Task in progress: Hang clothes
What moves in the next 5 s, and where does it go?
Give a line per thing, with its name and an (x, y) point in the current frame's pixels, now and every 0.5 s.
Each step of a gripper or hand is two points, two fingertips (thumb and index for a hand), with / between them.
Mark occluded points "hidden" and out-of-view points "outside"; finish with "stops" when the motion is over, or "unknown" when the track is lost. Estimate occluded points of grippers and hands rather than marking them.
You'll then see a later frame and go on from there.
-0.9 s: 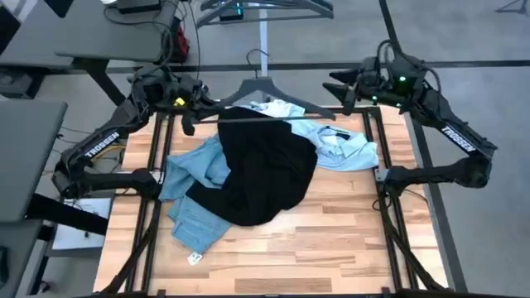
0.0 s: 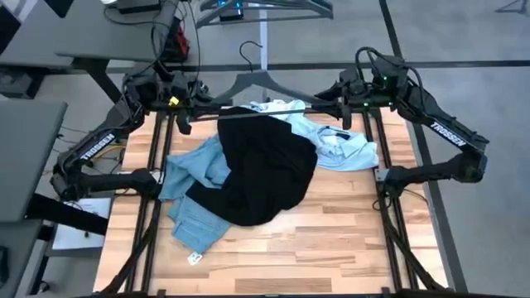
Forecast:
gray clothes hanger: (260, 90) (259, 92) (251, 71) (248, 50) (249, 29) (253, 9) (269, 5) (271, 8) (264, 8) stops
left gripper: (222, 103)/(221, 108) (228, 100)/(222, 109) (212, 85)/(205, 95) (187, 75)/(184, 86) (183, 82)/(181, 94) (202, 90)/(199, 99) (204, 94)/(200, 102) (206, 100)/(205, 105) (216, 124)/(215, 128) (222, 143)/(221, 147) (226, 160)/(225, 164)
right gripper: (314, 95)/(311, 106) (307, 105)/(306, 110) (300, 89)/(298, 94) (296, 71)/(295, 75) (292, 46)/(291, 50) (287, 24)/(286, 28) (300, 26)/(298, 31) (342, 92)/(342, 97) (350, 150)/(349, 154) (339, 163)/(339, 167) (328, 166)/(328, 169)
hand on the right: outside outside outside outside outside (336, 278)/(347, 271) (352, 272)/(359, 262) outside outside outside outside

